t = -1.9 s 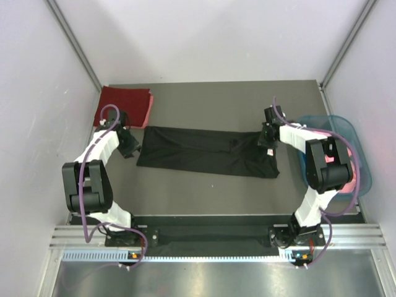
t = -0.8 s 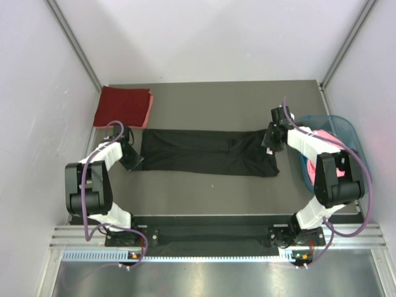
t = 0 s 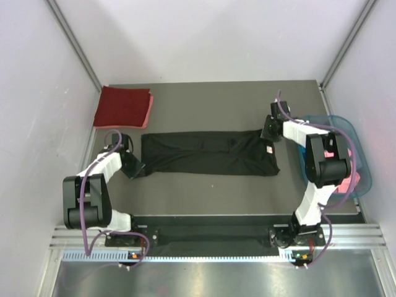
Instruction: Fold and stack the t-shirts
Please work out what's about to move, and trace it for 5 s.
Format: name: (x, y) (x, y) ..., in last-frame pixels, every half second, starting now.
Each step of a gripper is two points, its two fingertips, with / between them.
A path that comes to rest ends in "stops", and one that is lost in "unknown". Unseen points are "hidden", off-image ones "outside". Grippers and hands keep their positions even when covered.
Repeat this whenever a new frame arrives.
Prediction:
black t-shirt: (210, 153) (210, 149) (210, 148) (210, 148) (210, 148) (211, 147) (211, 147) (211, 147) (211, 146) (212, 144) (209, 141)
robot's left gripper: (143, 175)/(143, 175) (150, 178)/(150, 178) (148, 179)/(154, 173) (140, 148)/(148, 142) (138, 156)/(146, 150) (137, 154)/(144, 148) (142, 150)/(144, 148) (143, 149)/(143, 149) (142, 153)/(142, 153) (146, 162)/(146, 162) (152, 169)/(152, 169)
robot's right gripper: (263, 138)/(268, 139) (256, 120)/(261, 121) (256, 118)/(262, 119) (269, 137)/(275, 140) (274, 147)/(279, 150) (277, 144)/(281, 146) (269, 136)/(275, 141) (256, 130)/(263, 136) (251, 121)/(259, 127) (244, 112)/(252, 117) (233, 104)/(241, 107)

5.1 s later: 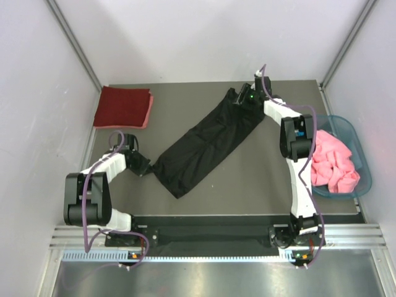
black t-shirt: (209, 141) (207, 143) (207, 143) (207, 143) (207, 143) (208, 142) (214, 139) (220, 138) (220, 139) (219, 139) (217, 140)
robot's left gripper: (153, 170)/(153, 170) (144, 162)/(150, 157) (150, 159)/(157, 156) (148, 165)/(156, 163) (149, 165)/(153, 164) (152, 165)/(152, 165) (169, 169)/(169, 169) (178, 176)/(178, 176) (175, 175)/(175, 175) (172, 173)/(172, 173) (168, 170)/(168, 170)
robot's right gripper: (233, 103)/(240, 107) (234, 106)/(243, 110) (246, 121)/(255, 125) (259, 117)/(267, 122) (261, 113)/(266, 117) (263, 114)/(263, 114) (263, 106)/(263, 106) (263, 100)/(263, 100) (259, 101)/(268, 107) (248, 131)/(259, 138) (219, 179)/(230, 184)

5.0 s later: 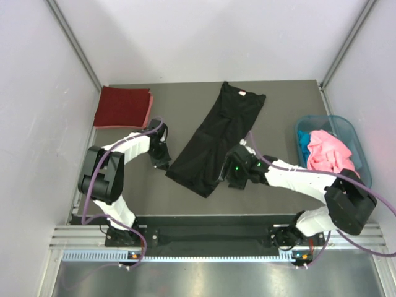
black t-shirt: (217, 140) (217, 140) (217, 140) (220, 140) (221, 149) (222, 155) stops
robot's left gripper: (168, 170)/(168, 170) (170, 170)/(170, 170) (170, 170)/(170, 170) (175, 176)/(175, 176) (185, 194)/(185, 194) (194, 206)/(195, 206) (195, 177)/(201, 175) (191, 121)/(196, 119) (197, 114)/(201, 112) (198, 107)/(202, 104) (204, 105)/(204, 105)
robot's right gripper: (217, 180)/(228, 185) (205, 186)/(215, 191) (205, 190)/(213, 194) (213, 192)/(213, 192) (235, 201)/(235, 201) (248, 209)/(249, 209) (241, 191)/(254, 194) (240, 113)/(250, 115) (246, 103)/(254, 105) (244, 102)/(249, 104) (243, 101)/(244, 101)

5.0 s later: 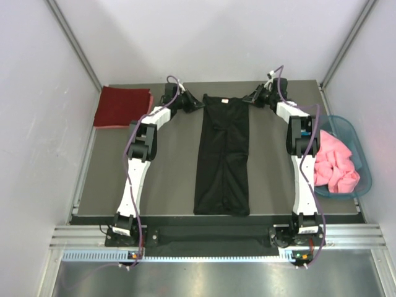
robot's left gripper: (204, 105)/(204, 105) (198, 101)/(198, 101) (187, 110)/(188, 109) (191, 158)/(196, 157) (188, 194)/(194, 192) (188, 203)/(194, 200) (189, 204)/(196, 201) (195, 205)/(201, 201) (200, 205)/(200, 205) (200, 207)/(200, 207) (203, 206)/(203, 206)
robot's right gripper: (243, 100)/(244, 101) (241, 91)/(241, 92) (245, 97)/(250, 103) (250, 155)/(260, 158) (250, 197)/(259, 199) (248, 201)/(254, 203) (250, 205)/(252, 206) (251, 207)/(251, 207) (251, 207)/(251, 207) (253, 208)/(253, 208) (254, 207)/(254, 207)

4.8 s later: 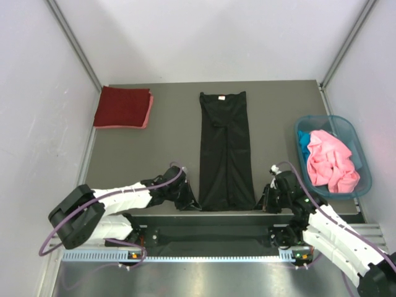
black t-shirt: (225, 154) (225, 152) (225, 145) (225, 138) (225, 133) (225, 131) stops
robot's left gripper: (201, 208)/(201, 208) (205, 201)/(205, 201) (205, 184)/(205, 184) (205, 158)/(205, 158) (203, 143)/(203, 143) (201, 134)/(201, 134) (203, 128)/(203, 128) (203, 132)/(203, 132) (199, 131)/(203, 128) (205, 133)/(206, 133) (209, 134)/(209, 134)
robot's right gripper: (254, 209)/(254, 209) (254, 203)/(254, 203) (251, 188)/(251, 188) (249, 162)/(249, 162) (251, 141)/(251, 141) (247, 134)/(247, 134) (248, 130)/(248, 130) (248, 133)/(248, 133) (244, 126)/(250, 127) (246, 134)/(247, 134) (242, 132)/(243, 133)

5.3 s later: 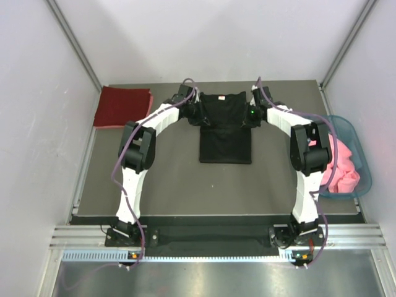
black t-shirt: (225, 129) (225, 129) (225, 129) (225, 129) (225, 129) (225, 129) (225, 129) (225, 129) (224, 131) (223, 145) (221, 158)
robot's left gripper: (208, 124)/(208, 124) (202, 126)/(203, 125) (207, 126)/(208, 126) (201, 120)/(202, 119) (191, 142)/(195, 140) (195, 159)/(200, 156) (199, 165)/(204, 162) (200, 163)/(204, 161) (201, 163)/(201, 163) (199, 183)/(199, 183) (193, 194)/(193, 194)
robot's right gripper: (241, 126)/(242, 126) (242, 126)/(243, 126) (249, 127)/(251, 128) (251, 125)/(254, 125) (250, 143)/(260, 146) (248, 162)/(256, 166) (248, 163)/(254, 165) (248, 162)/(253, 164) (249, 162)/(249, 162) (254, 179)/(254, 179) (251, 193)/(251, 193)

